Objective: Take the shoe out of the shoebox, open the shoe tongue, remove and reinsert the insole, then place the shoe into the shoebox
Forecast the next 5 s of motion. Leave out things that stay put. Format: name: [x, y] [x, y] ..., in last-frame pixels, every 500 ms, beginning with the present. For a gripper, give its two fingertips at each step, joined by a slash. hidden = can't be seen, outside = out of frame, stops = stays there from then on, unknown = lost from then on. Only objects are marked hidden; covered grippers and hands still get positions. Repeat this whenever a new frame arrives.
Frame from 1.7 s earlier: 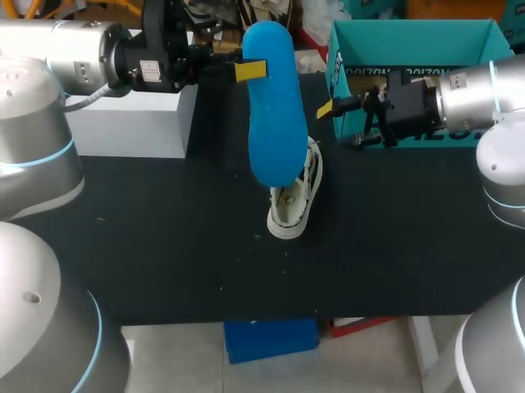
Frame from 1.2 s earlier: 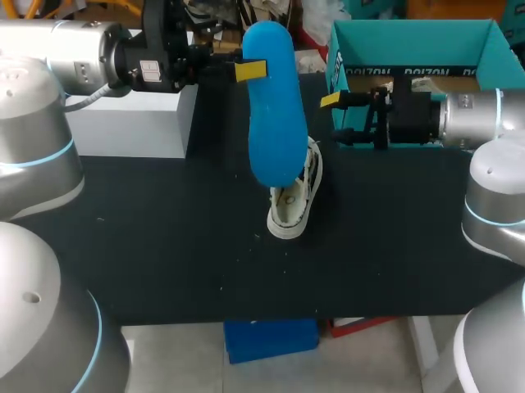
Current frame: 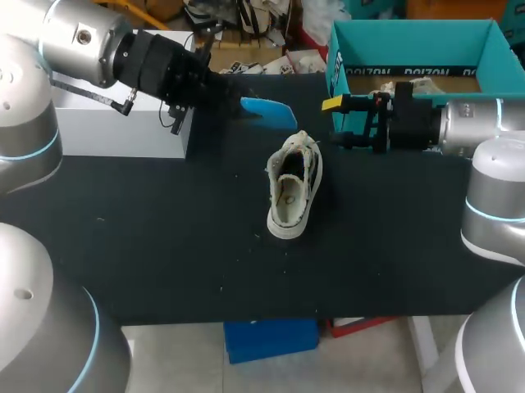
white insole with blue underside: [268, 115] [267, 135] [265, 156] [263, 176] [269, 166] [275, 156] [280, 147] stops
robot's left gripper: [265, 108]/[263, 112] [267, 137]/[265, 142] [244, 195]/[243, 198] [256, 210]/[255, 212] [267, 195]/[267, 196] [275, 181]/[274, 183] stops
robot's right gripper: [322, 107]/[326, 135] [322, 107]/[326, 135] [322, 107]/[325, 134] [322, 107]/[326, 135] [322, 107]/[325, 134] [322, 107]/[326, 134] [322, 107]/[326, 134] [316, 124]/[316, 149] [298, 122]/[300, 147] [286, 120]/[289, 143] [287, 128]/[288, 132]

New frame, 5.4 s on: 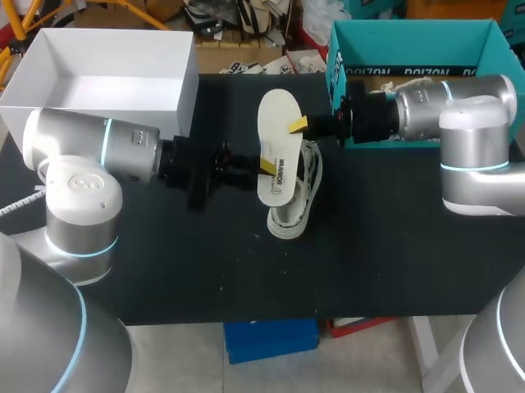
robot's left gripper: [276, 174]/[271, 182] [274, 149]/[249, 176] [287, 152]/[247, 169] [297, 157]/[250, 160] [300, 162]/[251, 158] [306, 160]/[257, 157] [306, 126]/[259, 122] [308, 94]/[263, 92] [307, 78]/[263, 79] [309, 87]/[265, 87] [303, 125]/[255, 125]

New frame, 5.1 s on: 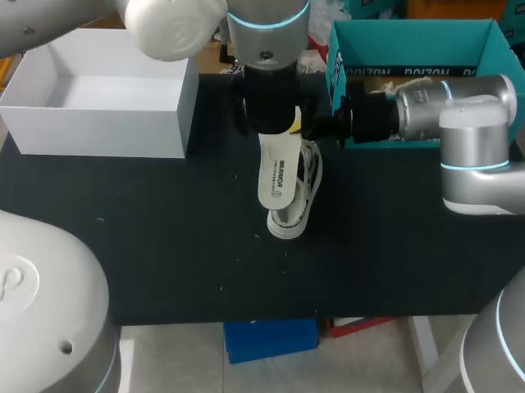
robot's left gripper: [302, 134]/[253, 133] [290, 169]/[239, 167] [278, 169]/[228, 168] [289, 139]/[241, 143] [282, 133]/[242, 147] [261, 128]/[234, 150] [254, 132]/[238, 159] [244, 131]/[236, 162] [251, 134]/[246, 163] [261, 133]/[258, 161] [271, 137]/[269, 150]

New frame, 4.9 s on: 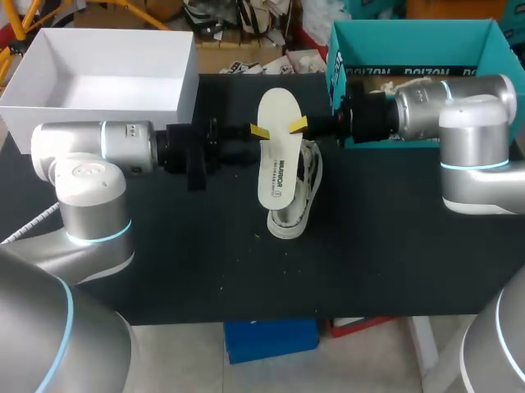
white insole with blue underside: [280, 147] [280, 147] [282, 152] [270, 179] [254, 208] [245, 233] [243, 238] [250, 228] [261, 222] [261, 222] [272, 218]
robot's left gripper: [269, 137]/[267, 155] [280, 136]/[278, 145] [283, 145]/[283, 146] [276, 173]/[275, 175] [260, 205]/[259, 207] [253, 225]/[252, 227] [250, 237]/[248, 239] [259, 223]/[257, 225] [269, 218]/[267, 220] [268, 219]/[266, 220] [279, 216]/[277, 218]
robot's right gripper: [288, 130]/[288, 131] [288, 130]/[288, 131] [289, 128]/[290, 135] [299, 131]/[307, 156] [316, 153]/[331, 181] [327, 183]/[350, 213] [330, 195]/[356, 226] [331, 198]/[357, 229] [325, 192]/[351, 223] [335, 185]/[359, 216] [345, 185]/[368, 216]

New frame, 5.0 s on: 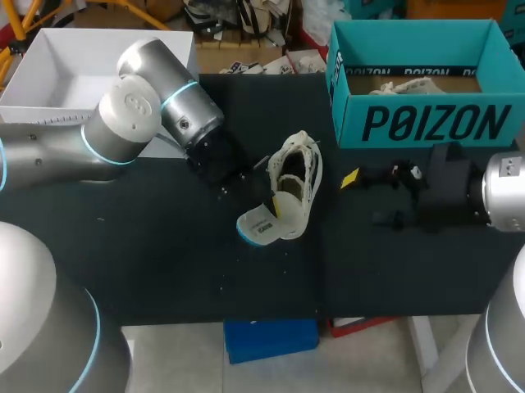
white insole with blue underside: [272, 218] [276, 210] [278, 209] [282, 208] [280, 207] [281, 204] [281, 202] [282, 200] [282, 197] [282, 194] [286, 188]
robot's left gripper: [279, 216]/[277, 218] [280, 209]/[278, 210] [280, 207]/[278, 208] [285, 208]/[282, 209] [283, 205]/[281, 206] [290, 191]/[288, 193] [298, 186]/[283, 197] [288, 193]/[275, 202] [274, 207]/[272, 208] [276, 203]/[274, 204] [283, 197]/[281, 198]

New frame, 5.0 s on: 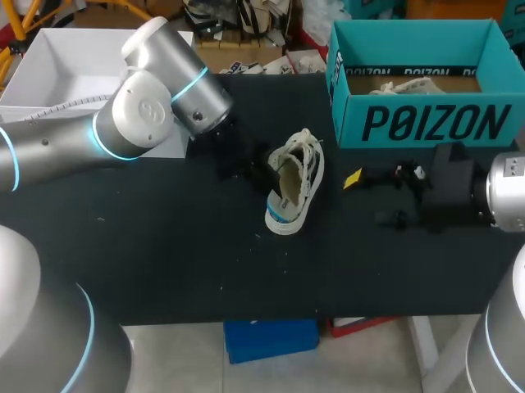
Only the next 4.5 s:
white insole with blue underside: [286, 188] [289, 185] [292, 181] [292, 181] [293, 179] [296, 177] [295, 178] [293, 186] [289, 189] [289, 185]
robot's left gripper: [283, 197]/[281, 198] [286, 194]/[284, 195] [292, 189]/[291, 190] [289, 185]/[288, 186] [287, 189]/[285, 190] [294, 180]/[293, 180] [293, 182]/[292, 183] [289, 195]/[288, 197] [281, 206]/[280, 207] [284, 196]/[283, 197]

